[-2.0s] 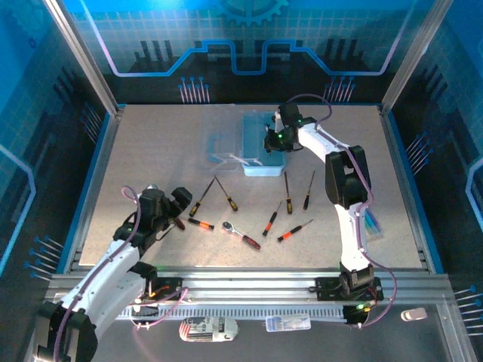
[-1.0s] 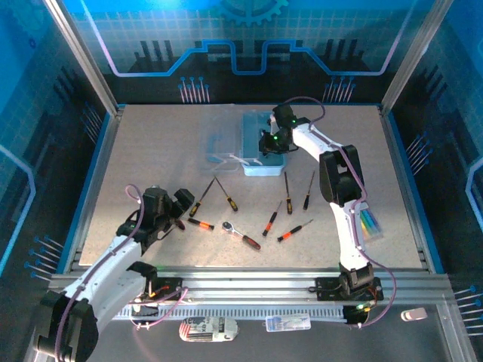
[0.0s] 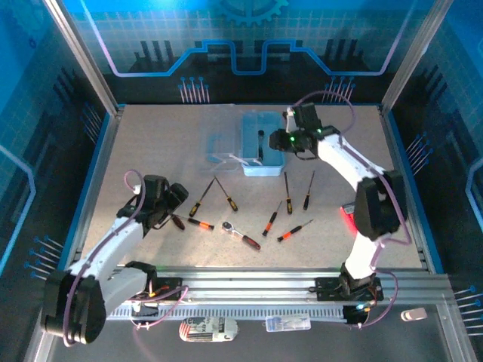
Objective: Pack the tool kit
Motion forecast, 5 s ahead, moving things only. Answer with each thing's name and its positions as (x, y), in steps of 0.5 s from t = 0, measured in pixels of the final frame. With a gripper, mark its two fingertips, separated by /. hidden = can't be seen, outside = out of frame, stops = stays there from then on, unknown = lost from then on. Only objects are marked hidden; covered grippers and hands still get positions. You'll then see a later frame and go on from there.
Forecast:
ratchet wrench with red and black handle: (172, 216) (172, 216) (172, 216) (172, 216) (173, 215) (173, 205) (182, 195) (192, 192) (198, 192) (199, 193) (206, 188)
robot's left gripper: (166, 208)/(182, 193) (163, 201)/(172, 194) (160, 206)/(169, 198) (167, 211)/(172, 207) (168, 210)/(169, 209) (167, 196)/(168, 196) (179, 189)/(180, 189) (195, 183)/(195, 183) (196, 185)/(196, 185) (196, 184)/(198, 183) (172, 177)/(193, 164)
robot's right gripper: (271, 143)/(279, 144) (272, 175)/(279, 175) (269, 175)/(275, 176) (269, 176)/(274, 176) (267, 177)/(273, 177) (249, 182)/(261, 179) (218, 189)/(228, 183) (200, 208)/(209, 202) (199, 203)/(205, 201) (202, 201)/(205, 200) (205, 203)/(208, 202)

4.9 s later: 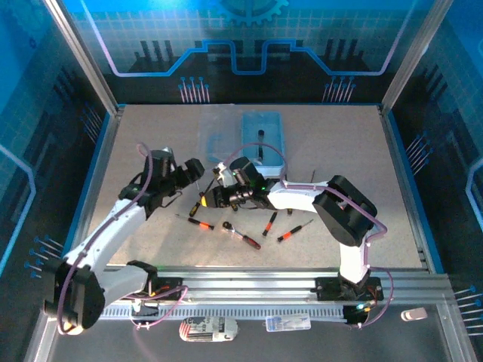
ratchet wrench with red and black handle: (201, 193) (225, 169) (249, 146) (268, 128) (268, 135) (269, 140) (269, 144) stops
robot's left gripper: (178, 180)/(199, 168) (165, 202)/(185, 186) (168, 209)/(185, 192) (169, 208)/(186, 191) (169, 208)/(186, 192) (168, 207)/(185, 191) (168, 208)/(185, 191) (168, 205)/(185, 188) (171, 199)/(188, 184) (193, 191)/(210, 184) (199, 197)/(218, 192)
robot's right gripper: (203, 202)/(207, 202) (218, 193)/(222, 192) (256, 142)/(260, 142) (269, 141)/(273, 141) (267, 146)/(271, 146) (267, 151)/(271, 151) (265, 151)/(273, 152) (269, 140)/(274, 141) (281, 140)/(285, 141) (282, 159)/(287, 160) (283, 153)/(290, 155)

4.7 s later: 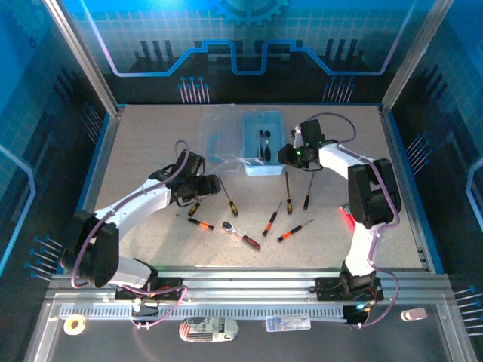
ratchet wrench with red and black handle: (241, 235) (241, 235) (241, 235) (241, 235) (241, 235) (242, 232) (243, 228) (244, 210) (253, 169) (268, 141) (270, 139)
robot's left gripper: (197, 193)/(215, 187) (195, 198)/(215, 193) (168, 204)/(190, 190) (166, 206)/(186, 190) (167, 205)/(187, 189) (167, 205)/(187, 189) (167, 204)/(187, 188) (168, 203)/(187, 187) (170, 205)/(188, 189) (173, 205)/(191, 190) (174, 204)/(191, 189)
robot's right gripper: (279, 159)/(285, 161) (277, 155)/(286, 155) (237, 208)/(244, 201) (235, 238)/(240, 231) (237, 236)/(241, 231) (238, 234)/(239, 233) (238, 231)/(239, 229) (234, 208)/(236, 207) (248, 165)/(250, 164) (267, 130)/(269, 129) (267, 137)/(268, 137)

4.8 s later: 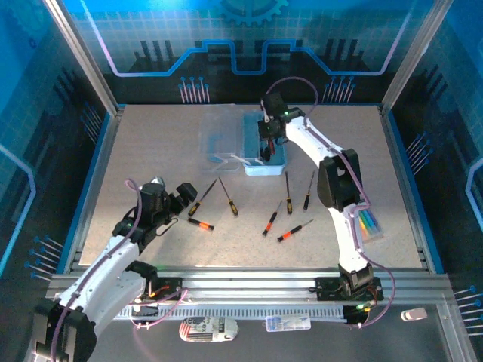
robot's left gripper: (174, 205)/(192, 190) (173, 205)/(190, 190) (173, 207)/(190, 192) (172, 206)/(190, 191) (178, 201)/(196, 188) (208, 195)/(230, 189) (213, 198)/(233, 195) (199, 194)/(217, 193) (188, 204)/(202, 203) (192, 206)/(200, 206) (193, 205)/(199, 205)
robot's right gripper: (267, 132)/(269, 132) (270, 141)/(272, 141) (271, 141)/(274, 141) (268, 139)/(276, 139) (282, 129)/(290, 130) (291, 153)/(299, 154) (282, 156)/(290, 157) (288, 156)/(297, 157) stops

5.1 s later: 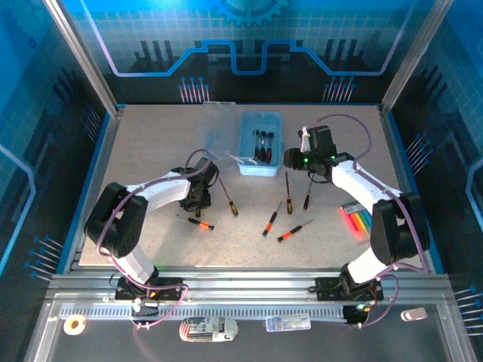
black and yellow screwdriver: (201, 195) (200, 192) (198, 189) (220, 184) (238, 179) (241, 174) (244, 168) (254, 159) (256, 138) (249, 130) (238, 132)
robot's left gripper: (192, 205)/(199, 205) (194, 205)/(198, 205) (195, 198)/(197, 198) (212, 191)/(213, 192) (236, 188)/(238, 188) (236, 188)/(237, 189) (230, 186)/(242, 190) (199, 185)/(226, 188) (174, 197)/(201, 191) stops
robot's right gripper: (286, 158)/(295, 159) (286, 155)/(295, 156) (280, 156)/(289, 157) (259, 160)/(268, 160) (240, 162)/(247, 163) (238, 168)/(240, 169) (239, 170)/(239, 170) (256, 149)/(256, 149) (258, 129)/(259, 129) (253, 119)/(253, 119) (237, 125)/(237, 126)

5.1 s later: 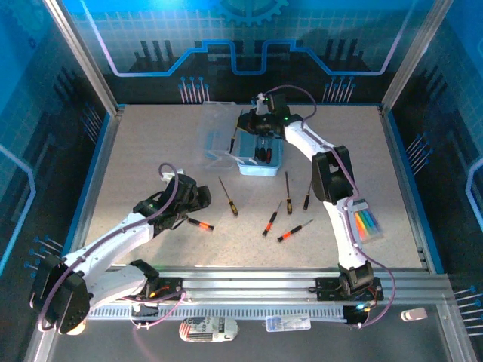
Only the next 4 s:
robot's left gripper: (177, 200)/(203, 193) (179, 201)/(205, 195) (184, 199)/(210, 193) (202, 203)/(226, 200) (220, 211)/(238, 211) (220, 209)/(229, 209) (220, 208)/(229, 209) (222, 210)/(227, 210) (221, 211)/(224, 211)
robot's right gripper: (235, 125)/(236, 126) (233, 128)/(235, 130) (237, 128)/(241, 130) (259, 150)/(265, 152) (272, 156)/(279, 159) stops

